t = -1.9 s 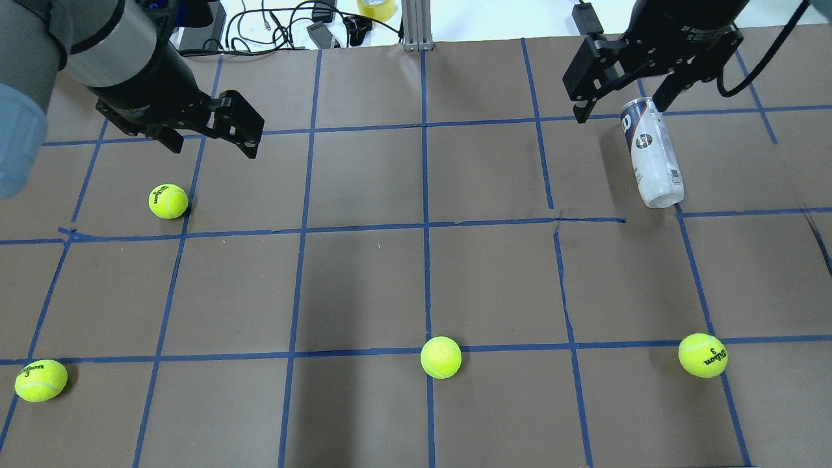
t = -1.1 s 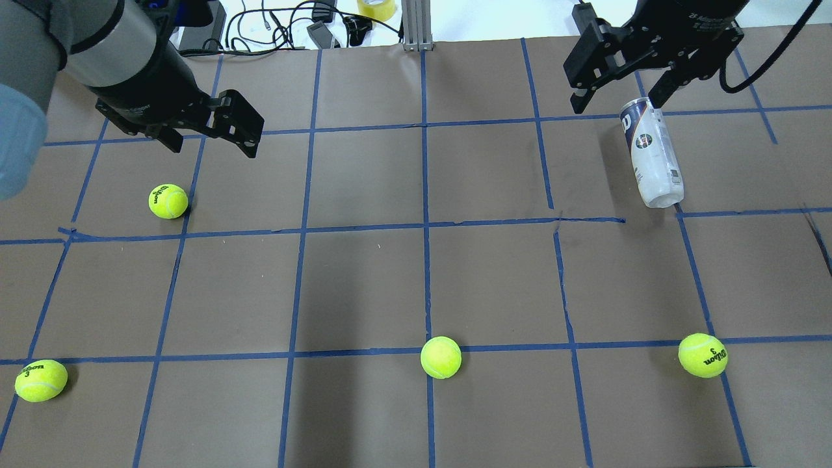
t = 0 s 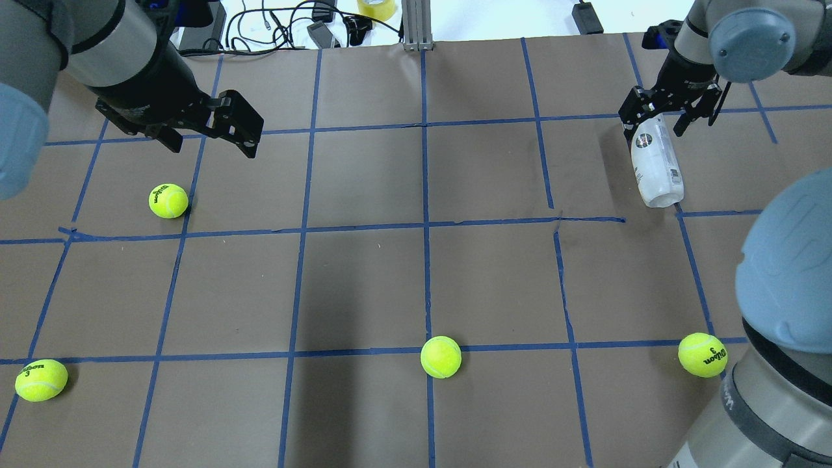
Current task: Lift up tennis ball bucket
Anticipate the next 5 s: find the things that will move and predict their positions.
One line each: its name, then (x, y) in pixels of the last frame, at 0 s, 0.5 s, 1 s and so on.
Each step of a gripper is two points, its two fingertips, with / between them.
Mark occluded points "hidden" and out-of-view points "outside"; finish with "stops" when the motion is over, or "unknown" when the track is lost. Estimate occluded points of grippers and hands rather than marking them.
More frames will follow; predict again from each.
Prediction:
white and blue tennis ball can: (653, 152) (653, 152) (648, 152) (649, 152) (603, 147) (512, 163) (428, 191) (400, 211) (386, 221) (378, 214) (379, 207)
robot's left gripper: (183, 147)/(251, 151) (185, 147)/(252, 151) (185, 150)/(254, 154) (187, 163)/(254, 166) (179, 172)/(247, 169) (179, 173)/(247, 167) (176, 167)/(245, 161) (172, 162)/(241, 156) (169, 155)/(238, 149) stops
robot's right gripper: (631, 135)/(677, 132) (630, 150)/(674, 147) (627, 156)/(670, 154) (627, 161)/(665, 159) (600, 153)/(625, 150) (502, 182)/(517, 174) (423, 205)/(432, 191) (405, 224)/(406, 207) (387, 238)/(389, 221) (371, 230)/(374, 214) (383, 222)/(385, 205)

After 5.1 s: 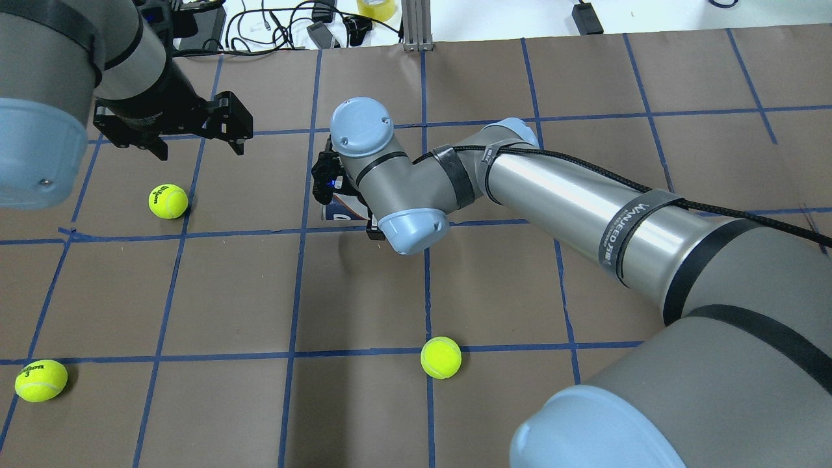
robot's left gripper: (169, 154)/(238, 148) (170, 155)/(239, 149) (170, 155)/(239, 149) (174, 157)/(243, 151) (229, 164)/(287, 157) (268, 180)/(316, 174) (284, 193)/(324, 181) (299, 190)/(332, 168) (307, 192)/(338, 177) (320, 193)/(347, 178) (318, 205)/(345, 187)
robot's right gripper: (384, 221)/(386, 204) (382, 230)/(387, 195) (388, 224)/(395, 182) (431, 197)/(445, 156) (528, 181)/(553, 141) (619, 187)/(667, 154) (669, 131)/(754, 110) (648, 101)/(735, 93) (598, 70)/(675, 61) (595, 86)/(670, 80) (587, 98)/(661, 92)

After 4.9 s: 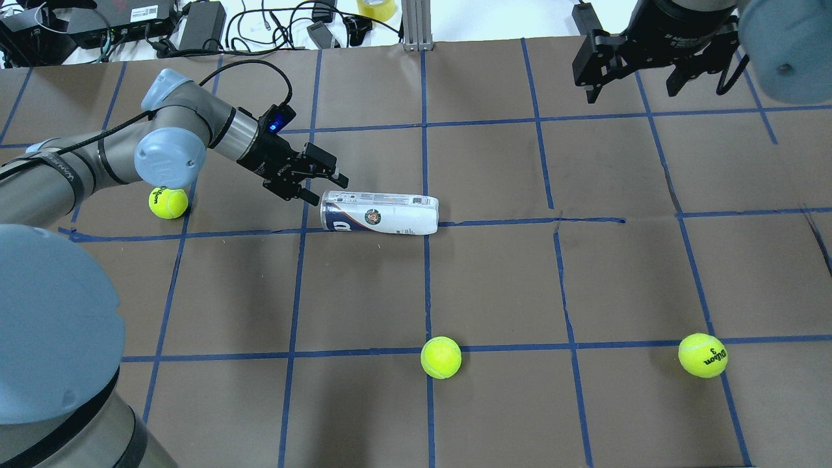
white and blue tennis ball can: (380, 213) (380, 213) (380, 213) (378, 213) (378, 212) (381, 209) (380, 205) (369, 189) (351, 163) (346, 153) (346, 151)
robot's left gripper: (319, 201)/(346, 184) (319, 211)/(344, 193) (328, 210)/(345, 197) (331, 209)/(344, 199) (331, 203)/(341, 195) (336, 197)/(338, 195) (347, 182)/(347, 182) (355, 155)/(355, 155) (346, 126)/(346, 126) (344, 123)/(344, 123) (354, 122)/(354, 122)
robot's right gripper: (593, 95)/(667, 89) (579, 103)/(652, 97) (577, 113)/(649, 107) (577, 116)/(649, 110) (576, 118)/(648, 112) (576, 119)/(648, 113) (576, 121)/(647, 115) (576, 121)/(648, 115) (569, 123)/(640, 118) (562, 133)/(631, 129) (563, 134)/(632, 130)

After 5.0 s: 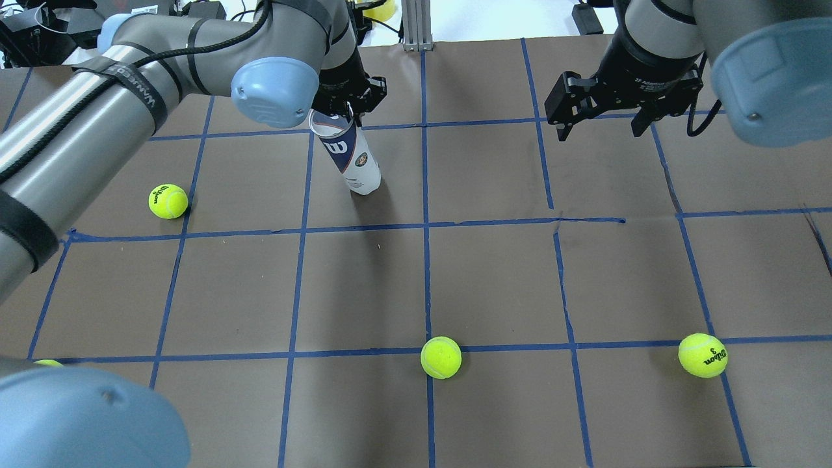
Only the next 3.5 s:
robot's left gripper: (354, 122)/(354, 122) (344, 130)/(377, 125) (335, 117)/(387, 107) (315, 107)/(375, 94) (270, 152)/(337, 145) (190, 135)/(259, 133) (173, 133)/(244, 131) (170, 134)/(241, 132)

